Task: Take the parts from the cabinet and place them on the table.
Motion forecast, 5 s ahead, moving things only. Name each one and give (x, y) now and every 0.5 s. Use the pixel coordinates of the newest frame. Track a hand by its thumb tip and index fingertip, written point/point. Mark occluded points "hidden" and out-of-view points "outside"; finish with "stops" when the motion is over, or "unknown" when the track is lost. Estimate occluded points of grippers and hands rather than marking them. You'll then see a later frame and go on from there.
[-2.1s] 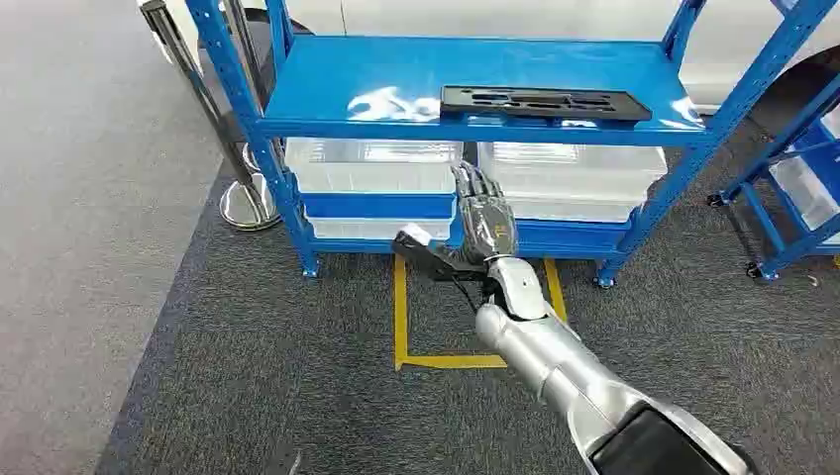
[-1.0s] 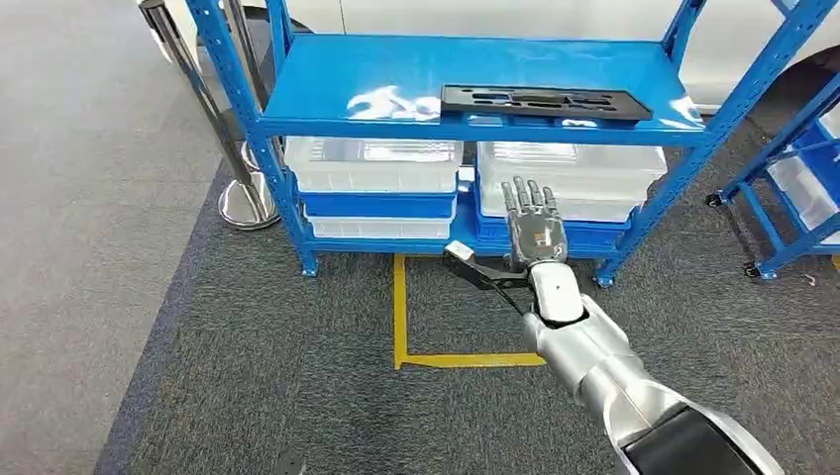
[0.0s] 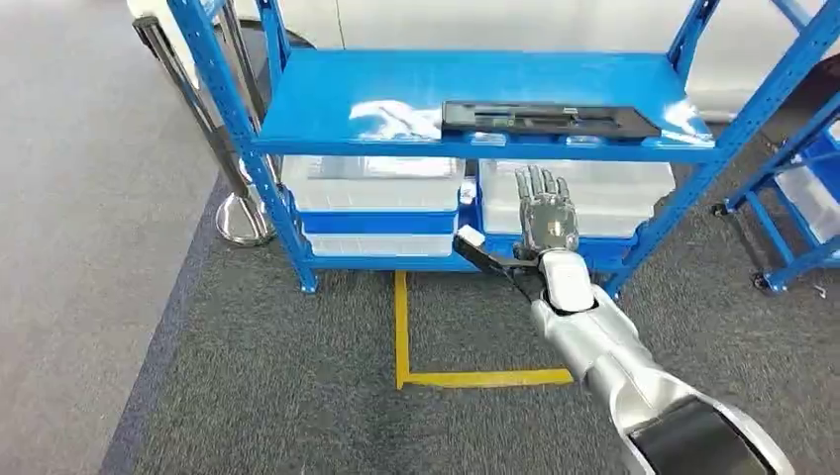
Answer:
black license plate holder: (547, 119) (572, 126) (590, 133) (606, 140) (604, 144) (617, 155) (618, 160) (622, 169) (622, 177) (621, 186) (590, 180)
right robot hand: (524, 207)/(518, 172) (490, 202)/(486, 164) (530, 191)/(530, 153) (588, 179)/(595, 140) (615, 176)/(624, 135) (625, 181)/(636, 143) (625, 188)/(634, 151) (624, 195)/(632, 159) (626, 199)/(633, 164) stops

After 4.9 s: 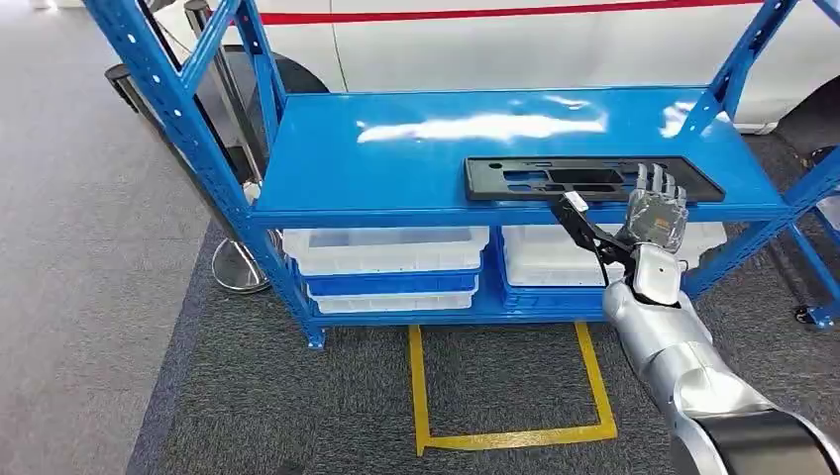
black license plate holder: (591, 178) (590, 185) (574, 187) (583, 198) (572, 202) (583, 213) (578, 221) (581, 227) (595, 242) (604, 251) (608, 254)
right robot hand: (634, 201)/(642, 165) (616, 208)/(620, 174) (577, 220)/(575, 187) (555, 228)/(548, 196) (562, 231)/(558, 196) (570, 228)/(568, 190) (575, 231)/(576, 193) (576, 239)/(575, 209) (578, 245)/(574, 220) (586, 248)/(582, 220) (589, 250)/(585, 221)

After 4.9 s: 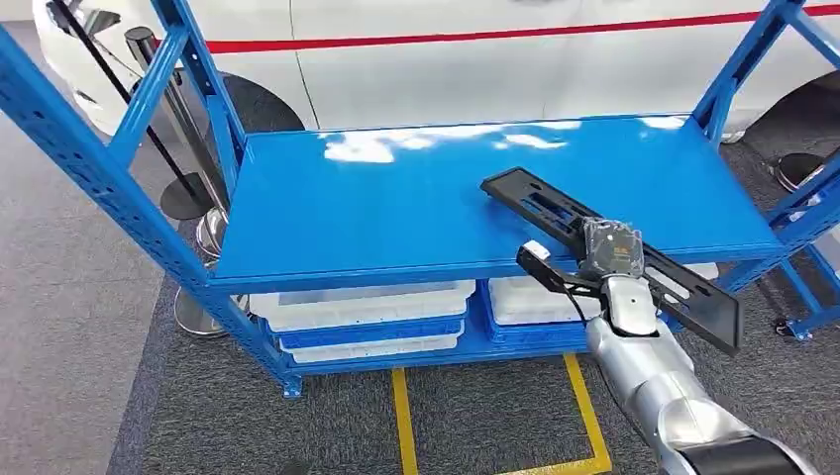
black license plate holder: (606, 253) (613, 257) (581, 232) (575, 227) (565, 224) (563, 224) (560, 223) (554, 225) stops
right robot hand: (588, 249)/(584, 220) (592, 253)/(589, 224) (558, 240)/(554, 210) (551, 236)/(547, 207) (542, 237)/(535, 209) (540, 237)/(533, 209) (535, 240)/(528, 211) (530, 241)/(522, 212) (528, 242)/(520, 213) (529, 239)/(521, 210) (531, 235)/(523, 206)

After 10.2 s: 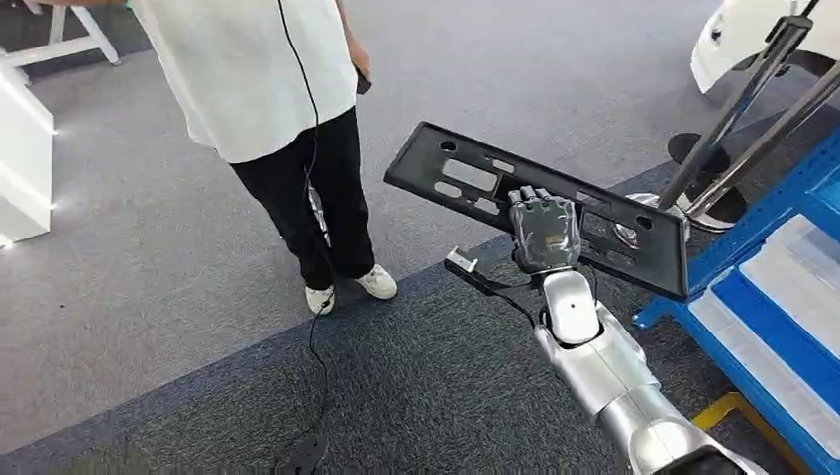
black license plate holder: (541, 206) (568, 221) (577, 234) (581, 231) (586, 234) (593, 236) (595, 241) (600, 242) (601, 241) (599, 239) (595, 238)
right robot hand: (520, 223)/(513, 193) (543, 232)/(539, 202) (552, 243)/(548, 213) (556, 242)/(552, 212) (563, 244)/(559, 213) (570, 245)/(566, 215) stops

